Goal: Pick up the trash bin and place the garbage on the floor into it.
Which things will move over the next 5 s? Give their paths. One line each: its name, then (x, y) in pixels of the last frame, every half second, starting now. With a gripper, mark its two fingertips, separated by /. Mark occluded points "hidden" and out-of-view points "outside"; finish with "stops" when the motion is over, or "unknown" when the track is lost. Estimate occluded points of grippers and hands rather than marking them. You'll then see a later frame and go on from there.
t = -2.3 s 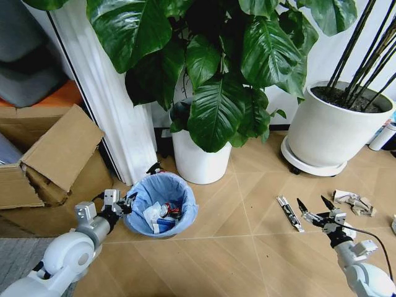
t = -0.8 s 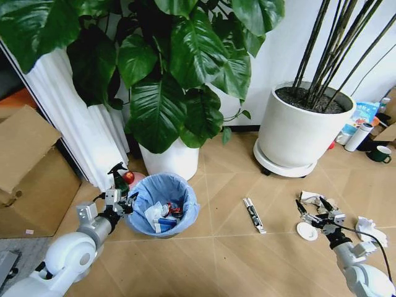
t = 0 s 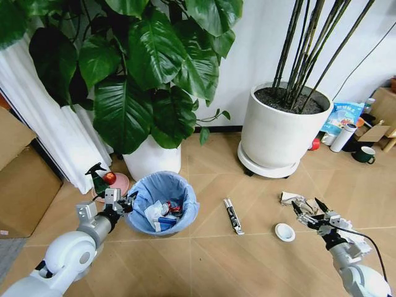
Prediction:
black and white chopstick packet: (233, 216) (227, 216) (225, 216) stops
white plastic cup lid: (285, 232) (278, 232) stops
crumpled white paper: (350, 232) (343, 232) stops
robot's right gripper: (313, 199)/(294, 203) (300, 202)/(282, 207) (250, 212)/(235, 219) (242, 216)/(227, 223) (236, 222)/(227, 227) (231, 226)/(229, 226) (233, 225)/(233, 225) (235, 222)/(235, 222) (233, 217)/(226, 221) (235, 219)/(220, 225) (230, 221)/(223, 224)

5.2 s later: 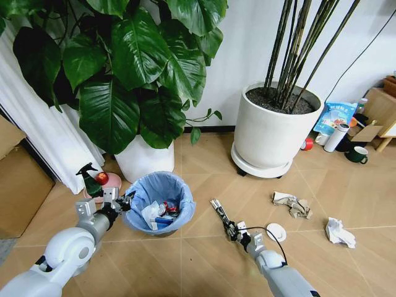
trash bin with blue liner: (158, 204) (158, 205) (159, 210) (168, 213) (171, 211) (174, 208) (177, 206) (175, 205) stops
black and white chopstick packet: (222, 216) (225, 214) (248, 191) (218, 168) (209, 182) (200, 195) (191, 209) stops
robot's left gripper: (133, 193)/(134, 193) (133, 194)/(134, 194) (135, 198)/(135, 198) (145, 199)/(145, 199) (154, 193)/(154, 193) (156, 195)/(157, 195) (152, 193)/(152, 193) (149, 191)/(149, 191) stops
robot's right gripper: (228, 222)/(224, 224) (230, 219)/(230, 219) (253, 201)/(253, 201) (222, 182)/(222, 183) (188, 198)/(188, 198) (188, 194)/(186, 199) (204, 180)/(197, 195) (271, 187)/(253, 193) (278, 217)/(260, 219) (277, 228)/(259, 227) (275, 230)/(258, 230)

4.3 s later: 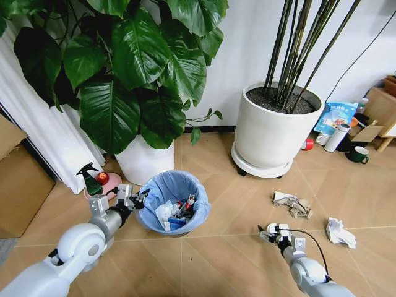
white plastic cup lid: (277, 233) (277, 233) (275, 232) (275, 231) (278, 232) (277, 225) (262, 198) (214, 178) (186, 178) (182, 189) (178, 200)
robot's right gripper: (277, 226)/(259, 226) (276, 230)/(258, 230) (271, 230)/(258, 231) (270, 232)/(266, 232) (271, 233)/(270, 233) (272, 230)/(272, 230) (255, 191)/(255, 191) (207, 174)/(207, 174) (176, 186)/(176, 186) (180, 193)/(178, 199) (194, 183)/(186, 200)

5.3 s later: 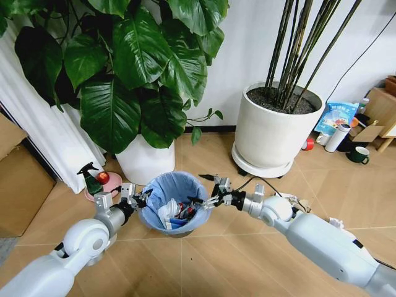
crumpled brown and white paper: (293, 205) (293, 205) (293, 205) (293, 205) (288, 208) (282, 212) (276, 218) (272, 224) (269, 228) (266, 232) (265, 233)
crumpled white paper: (340, 233) (340, 233) (340, 233) (340, 233) (335, 238) (331, 243) (325, 251) (322, 259) (319, 264) (317, 269) (316, 270)
robot's right gripper: (199, 177)/(190, 196) (262, 170)/(246, 178) (312, 199)/(292, 201) (315, 213)/(295, 211) (313, 214)/(293, 213) (313, 213)/(293, 212) (311, 213)/(292, 212) (308, 213)/(289, 212) (303, 217)/(285, 222) (286, 218)/(276, 231) (278, 216)/(270, 229)

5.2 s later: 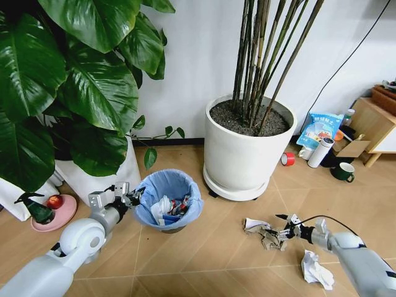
trash bin with blue liner: (168, 200) (168, 200) (168, 199) (168, 199) (168, 199) (169, 205) (170, 211) (173, 213) (176, 211) (175, 209) (176, 208)
black and white chopstick packet: (183, 206) (183, 205) (183, 204) (183, 204) (184, 205) (185, 212) (186, 220) (190, 222) (193, 220) (192, 217) (192, 216)
white plastic cup lid: (165, 205) (165, 204) (165, 204) (165, 203) (165, 204) (167, 209) (168, 214) (172, 215) (175, 214) (173, 212) hidden
crumpled brown and white paper: (265, 233) (265, 233) (265, 233) (263, 233) (265, 235) (258, 215) (251, 195) (232, 178) (201, 173) (182, 189) (180, 200)
robot's left gripper: (143, 189)/(143, 189) (143, 188)/(143, 188) (143, 187)/(143, 187) (143, 187)/(143, 187) (143, 187)/(143, 187) (143, 189)/(143, 189) (144, 198)/(144, 198) (155, 196)/(155, 196) (154, 194)/(154, 194) stops
robot's right gripper: (275, 217)/(267, 230) (275, 224)/(267, 237) (277, 231)/(269, 241) (273, 236)/(270, 239) (274, 234)/(274, 234) (277, 221)/(277, 221) (263, 188)/(263, 188) (237, 165)/(237, 165) (201, 166)/(201, 166) (184, 182)/(184, 182) (184, 187)/(184, 196)

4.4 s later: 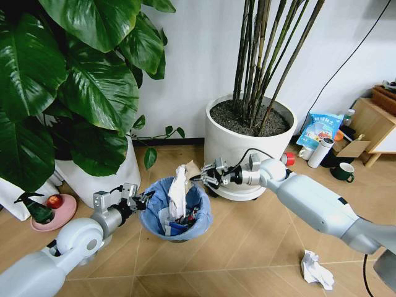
trash bin with blue liner: (175, 209) (176, 208) (176, 207) (176, 208) (176, 209) (173, 207) (171, 203) (171, 201) stops
black and white chopstick packet: (192, 217) (192, 216) (192, 215) (192, 216) (192, 217) (190, 214) (188, 211) (187, 209) stops
crumpled brown and white paper: (182, 187) (180, 198) (180, 204) (181, 207) (180, 211) (178, 208) (176, 204) (175, 203) stops
robot's left gripper: (153, 192)/(153, 192) (153, 192)/(153, 192) (153, 191)/(153, 191) (152, 192)/(153, 192) (152, 194)/(152, 194) (150, 191)/(151, 191) (146, 187)/(146, 187) stops
robot's right gripper: (185, 180)/(185, 180) (183, 186)/(184, 191) (189, 186)/(191, 204) (196, 182)/(201, 206) (207, 174)/(211, 197) (239, 180)/(235, 199) (267, 194)/(253, 204) (307, 217)/(288, 222) (323, 251)/(300, 249) (327, 263)/(304, 261) (320, 260)/(303, 259)

